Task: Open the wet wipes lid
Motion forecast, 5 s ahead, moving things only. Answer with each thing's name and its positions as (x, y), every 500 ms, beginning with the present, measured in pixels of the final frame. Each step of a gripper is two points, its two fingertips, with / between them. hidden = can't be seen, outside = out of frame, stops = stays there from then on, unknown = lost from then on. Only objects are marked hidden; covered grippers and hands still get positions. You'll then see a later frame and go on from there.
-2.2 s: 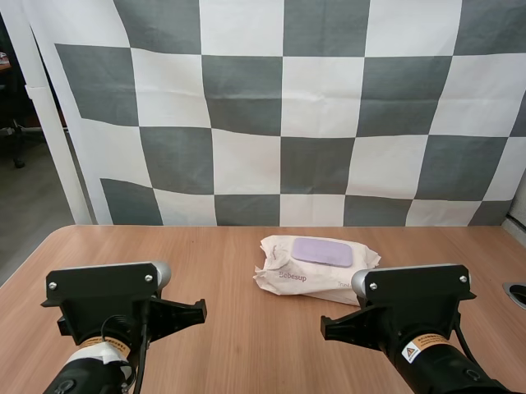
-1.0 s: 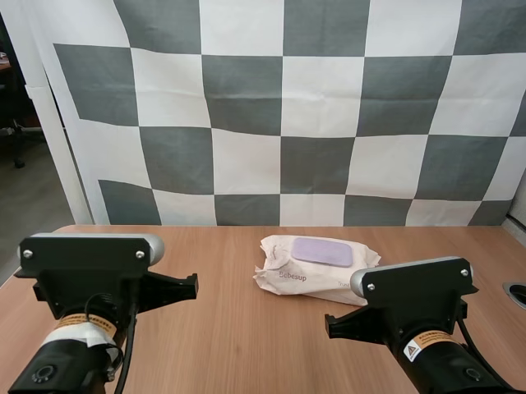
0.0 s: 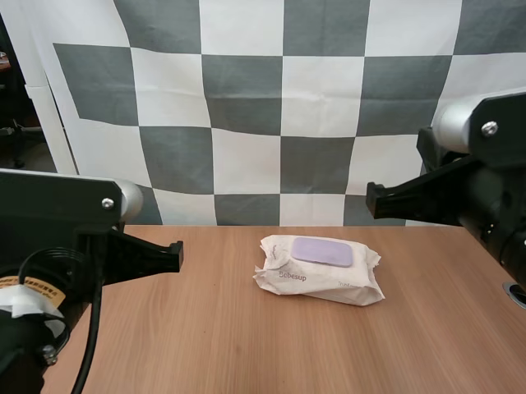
wet wipes pack: (318, 270) (318, 270) (318, 270) (318, 270) (318, 270) (318, 270) (318, 270) (318, 269) (319, 269) (310, 268) (305, 267)
purple wipes lid: (322, 251) (322, 251) (322, 251) (322, 251) (322, 251) (322, 251) (322, 251) (323, 249) (323, 248) (314, 247) (309, 245)
robot's left gripper: (121, 209)/(121, 209) (170, 228)/(179, 231) (187, 237)/(225, 263) (222, 249)/(253, 271) (246, 253)/(271, 279) (264, 241)/(281, 270) (275, 258)/(291, 286) (290, 264)/(294, 272) (290, 268)/(291, 270) (282, 266)/(283, 267) (277, 265)/(278, 266)
robot's right gripper: (428, 138)/(428, 138) (391, 192)/(391, 192) (359, 216)/(404, 189) (353, 228)/(395, 202) (353, 226)/(394, 200) (353, 230)/(395, 204) (353, 230)/(395, 204) (354, 253)/(387, 218) (342, 257)/(368, 221) (330, 265)/(349, 230) (313, 267)/(331, 234)

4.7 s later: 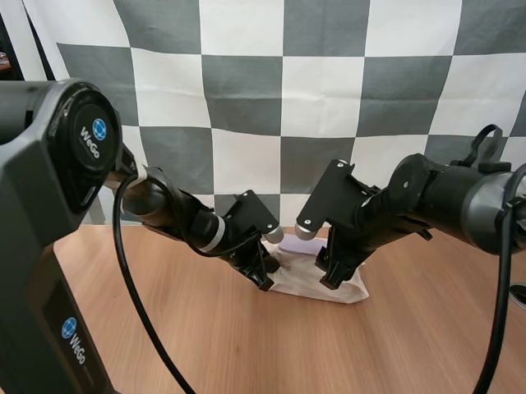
wet wipes pack: (305, 267) (306, 267) (307, 268) (309, 266) (310, 265) (310, 266) (310, 266) (311, 267) (315, 268) (318, 270) (318, 272)
purple wipes lid: (308, 245) (309, 245) (310, 246) (310, 242) (311, 234) stops
robot's left gripper: (276, 265)/(277, 266) (277, 265)/(278, 266) (278, 267)/(279, 268) (279, 267)/(279, 268) (279, 267)/(280, 268) (279, 267)/(280, 269) (279, 267)/(280, 269) (279, 268)/(280, 269) (284, 269)/(291, 287) (287, 257)/(298, 286) (278, 205)/(292, 247)
robot's right gripper: (321, 266)/(340, 231) (312, 267)/(330, 234) (313, 267)/(329, 237) (317, 255)/(326, 239) (323, 235)/(323, 234) (316, 214)/(316, 214) (311, 228)/(311, 228) (308, 237)/(308, 237) (315, 190)/(315, 190) (325, 176)/(325, 176) (357, 102)/(357, 102)

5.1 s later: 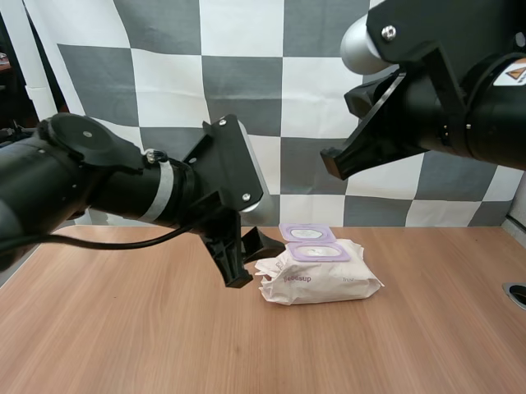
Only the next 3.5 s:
robot's left gripper: (266, 209)/(280, 250) (217, 199)/(220, 202) (181, 213)/(181, 213) (149, 238)/(149, 239) (158, 262)/(158, 262) (166, 278)/(166, 278) (173, 281)/(173, 281) (166, 284)/(166, 284)
robot's right gripper: (355, 102)/(355, 102) (361, 100)/(361, 100) (372, 153)/(372, 153) (388, 218)/(388, 218) (379, 248)/(379, 248) (365, 267)/(365, 267) (366, 284)/(366, 284) (375, 291)/(375, 291)

